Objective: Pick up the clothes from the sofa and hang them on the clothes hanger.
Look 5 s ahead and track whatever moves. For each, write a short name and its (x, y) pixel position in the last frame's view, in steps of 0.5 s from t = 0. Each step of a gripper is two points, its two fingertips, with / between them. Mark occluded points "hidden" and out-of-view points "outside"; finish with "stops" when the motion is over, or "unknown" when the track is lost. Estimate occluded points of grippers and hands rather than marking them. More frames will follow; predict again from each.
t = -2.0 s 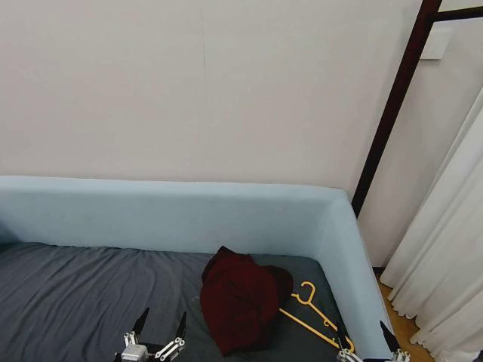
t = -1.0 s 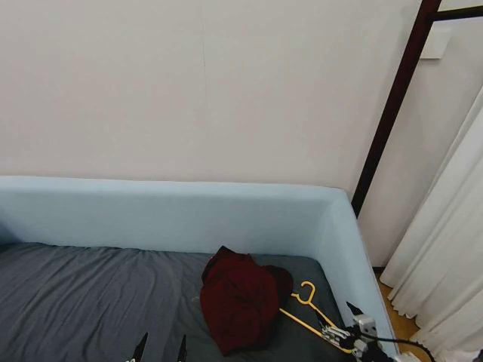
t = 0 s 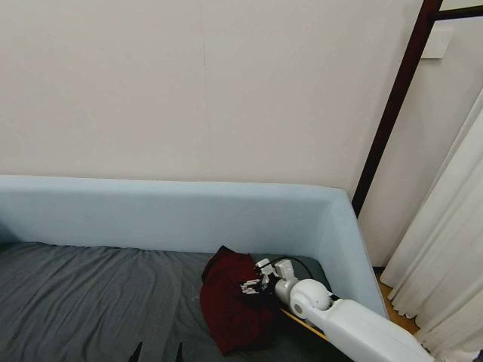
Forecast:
dark red shirt: (241, 300) (241, 300) (241, 300) (242, 299) (244, 296) (236, 269) (205, 225) (198, 264) (222, 312) (227, 315) (227, 315)
robot's left gripper: (142, 345)/(179, 345) (133, 353)/(171, 351) (129, 355)/(167, 352) (128, 354)/(167, 349) (129, 351)/(167, 346) (128, 349)/(166, 343) (125, 347)/(163, 340) (123, 355)/(161, 348) (127, 359)/(164, 351) (133, 355)/(169, 349) (133, 352)/(168, 346)
robot's right gripper: (259, 271)/(239, 281) (245, 279)/(226, 290) (237, 291)/(227, 296) (234, 290)/(234, 290) (238, 266)/(238, 266) (224, 214)/(223, 214) (189, 147)/(189, 148) (232, 222)/(232, 222) (279, 305)/(279, 305) (302, 294)/(301, 295) (308, 302)/(297, 310)

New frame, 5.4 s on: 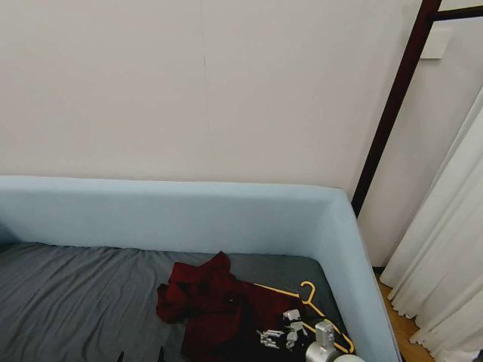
dark red shirt: (226, 315) (226, 315) (226, 315) (226, 315) (226, 315) (226, 315) (226, 315) (226, 315) (226, 314) (226, 314) (224, 295)
robot's left gripper: (124, 355)/(160, 349) (121, 360)/(158, 354) (119, 360)/(156, 355) (120, 360)/(157, 355) (122, 356)/(158, 352) (132, 322)/(162, 326) (165, 307)/(189, 317) (170, 293)/(192, 304) (178, 301)/(190, 308) (182, 304)/(183, 305) (181, 286)/(182, 286)
robot's right gripper: (278, 315)/(257, 323) (254, 326)/(233, 329) (248, 329)/(227, 332) (242, 329)/(229, 332) (235, 333)/(234, 333) (241, 331)/(241, 331) (249, 326)/(249, 326) (251, 327)/(251, 327) (252, 323)/(252, 323) (254, 321)/(254, 321) (260, 308)/(260, 308)

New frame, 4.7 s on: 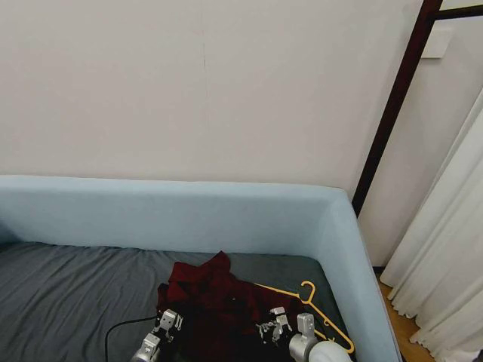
dark red shirt: (226, 314) (223, 283) (219, 252) (205, 225) (197, 217) (219, 232) (227, 261) (228, 300) (229, 310) (229, 313) (230, 314)
robot's left gripper: (182, 304)/(183, 304) (180, 267)/(182, 268) (165, 193)/(167, 193) (123, 138)/(126, 138) (130, 123)/(133, 124) (142, 134)/(145, 136) (155, 188)/(158, 189) (169, 240)/(171, 240) (174, 254)/(175, 254) (175, 256)/(176, 257) (176, 261)/(178, 262)
robot's right gripper: (254, 321)/(254, 321) (270, 290)/(270, 290) (278, 201)/(278, 201) (263, 148)/(263, 148) (279, 143)/(279, 143) (298, 166)/(298, 166) (287, 207)/(287, 207) (273, 266)/(273, 266) (261, 282)/(261, 282) (278, 296)/(270, 299) (319, 305)/(300, 313)

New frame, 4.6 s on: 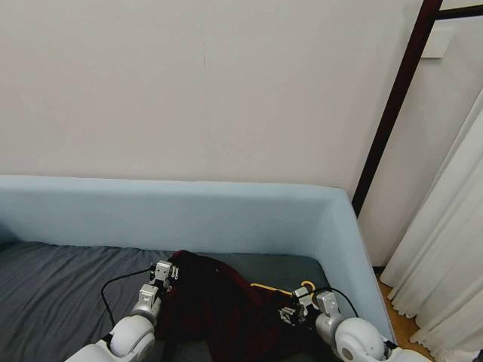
yellow clothes hanger: (306, 312) (306, 312) (306, 312) (306, 312) (307, 306) (307, 291) (302, 274) (274, 288) (257, 282) (248, 276) (246, 271)
robot's left gripper: (175, 257)/(177, 257) (177, 262)/(178, 262) (178, 263)/(180, 263) (178, 264)/(180, 264) (178, 262)/(180, 263) (178, 263)/(179, 264) (180, 262)/(181, 262) (183, 259)/(185, 259) (202, 266)/(204, 266) (221, 268)/(223, 269) (235, 269)/(237, 269)
robot's right gripper: (288, 300)/(276, 305) (323, 307)/(303, 315) (321, 300)/(303, 307) (321, 308)/(311, 312) (319, 312)/(318, 313) (320, 303)/(319, 304) (323, 267)/(322, 267) (302, 284)/(301, 285) (279, 282)/(278, 283) (272, 275)/(271, 276) (272, 270)/(271, 271)

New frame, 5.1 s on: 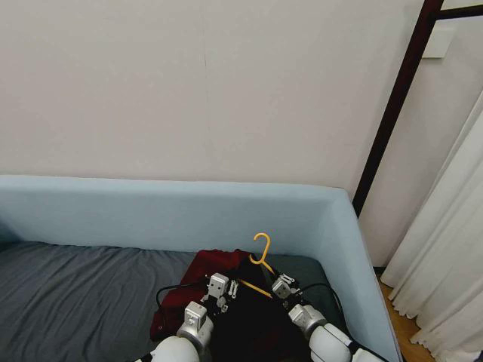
yellow clothes hanger: (246, 270) (246, 267) (246, 264) (246, 262) (243, 258) (240, 252) (244, 251) (242, 251) (241, 251) (242, 253) (238, 250)
robot's left gripper: (237, 269)/(238, 269) (246, 276)/(248, 277) (244, 291)/(249, 294) (209, 276)/(229, 288) (182, 235)/(203, 255) (195, 226)/(205, 252) (209, 228)/(212, 252) (214, 239)/(215, 260) (222, 249)/(223, 260) (224, 259)/(224, 260) (221, 258)/(221, 259)
robot's right gripper: (271, 269)/(270, 270) (269, 267)/(268, 268) (269, 262)/(268, 263) (273, 259)/(273, 260) (261, 251)/(260, 252) (263, 247)/(262, 248) (266, 243)/(265, 244) (263, 244)/(263, 245) (261, 243)/(260, 244) (260, 244)/(259, 245) (262, 249)/(259, 253)

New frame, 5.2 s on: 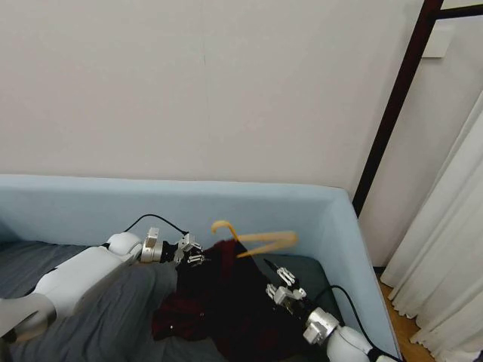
yellow clothes hanger: (235, 247) (228, 247) (225, 255) (225, 254) (223, 253) (223, 255) (218, 263) (213, 271) (205, 278) (200, 272) (207, 261)
robot's left gripper: (219, 258)/(219, 258) (212, 258)/(212, 259) (210, 267)/(210, 268) (209, 266)/(209, 267) (209, 266)/(209, 267) (208, 267)/(208, 268) (206, 267)/(206, 268) (201, 276)/(201, 276) (182, 282)/(182, 283) (177, 274)/(177, 274) (184, 268)/(184, 268)
robot's right gripper: (265, 258)/(259, 267) (283, 272)/(266, 292) (281, 282)/(262, 299) (271, 279)/(252, 294) (268, 287)/(252, 299) (261, 291)/(255, 295) (261, 290)/(261, 290) (276, 260)/(276, 260) (271, 244)/(271, 244) (273, 239)/(273, 239) (269, 230)/(269, 230)

